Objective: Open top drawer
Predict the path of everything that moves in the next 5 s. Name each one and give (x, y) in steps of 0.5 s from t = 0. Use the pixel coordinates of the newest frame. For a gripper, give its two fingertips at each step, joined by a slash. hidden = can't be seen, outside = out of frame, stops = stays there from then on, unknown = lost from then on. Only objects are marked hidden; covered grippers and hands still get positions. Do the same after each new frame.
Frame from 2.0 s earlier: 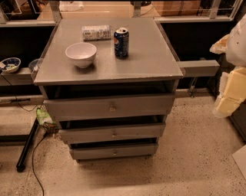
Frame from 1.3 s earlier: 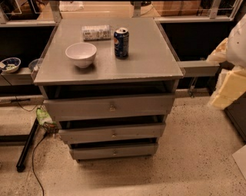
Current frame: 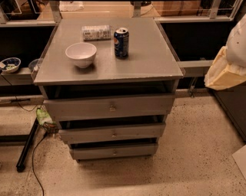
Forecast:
robot gripper: (205, 80)/(206, 85) (202, 83)/(204, 88) (189, 92)/(190, 96) (179, 97)/(180, 101) (169, 101)/(170, 106) (159, 103)/(160, 107) (150, 98)/(151, 101) (144, 93)/(145, 96) (142, 90)/(142, 94) (140, 88)/(140, 94) (141, 87)/(140, 97)

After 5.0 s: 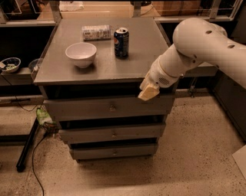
robot gripper: (141, 87)/(140, 97) (147, 69)/(142, 111) (147, 70)/(143, 113) (152, 78)/(149, 125) (152, 82)/(148, 128) (149, 84)/(143, 127) (146, 86)/(140, 126) (142, 85)/(136, 123) (139, 85)/(135, 122) (139, 87)/(134, 124) (139, 91)/(133, 129)

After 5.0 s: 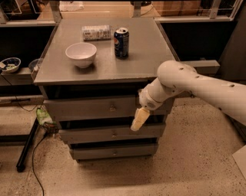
gray top drawer: (110, 102) (110, 102) (110, 102) (110, 102) (110, 102) (110, 103) (110, 104) (110, 106) (110, 109) stops
robot gripper: (139, 91)/(133, 129) (139, 89)/(133, 127) (140, 89)/(133, 127) (138, 89)/(131, 125) (138, 90)/(130, 125) (138, 92)/(131, 129) (139, 94)/(133, 132) (139, 97)/(135, 137) (140, 104)/(140, 146) (140, 102)/(139, 145) (141, 96)/(137, 141)

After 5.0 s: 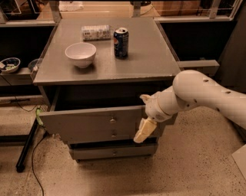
gray top drawer: (110, 109) (110, 109) (110, 109) (110, 109) (110, 109) (110, 109) (110, 109) (110, 111) (110, 112) (111, 115) (111, 116)
robot gripper: (141, 96)/(137, 141) (141, 96)/(137, 140) (138, 96)/(134, 135) (137, 97)/(132, 136) (136, 98)/(132, 138) (135, 101)/(132, 141) (135, 103)/(132, 145) (135, 105)/(133, 148) (134, 107)/(134, 151) (135, 115)/(142, 161) (135, 118)/(145, 164)

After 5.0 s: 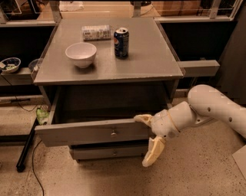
robot gripper: (135, 118)/(145, 164) (137, 114)/(143, 163) (138, 111)/(142, 160) (135, 112)/(140, 159) (133, 113)/(137, 158) (132, 113)/(136, 159) (131, 115)/(133, 163) (132, 116)/(135, 165) (133, 118)/(141, 169) (134, 122)/(146, 175) (136, 120)/(146, 173)

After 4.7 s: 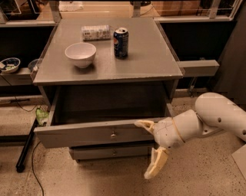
gray top drawer: (111, 116) (111, 116) (111, 116) (111, 116) (111, 116) (111, 116) (111, 117) (111, 118) (111, 118) (111, 121) (111, 124)
robot gripper: (135, 123)/(147, 176) (137, 118)/(145, 171) (139, 114)/(142, 166) (139, 109)/(140, 161) (132, 108)/(133, 155) (128, 113)/(130, 159) (127, 116)/(131, 164) (128, 118)/(133, 169) (128, 121)/(135, 172) (129, 125)/(138, 178) (132, 131)/(145, 188)

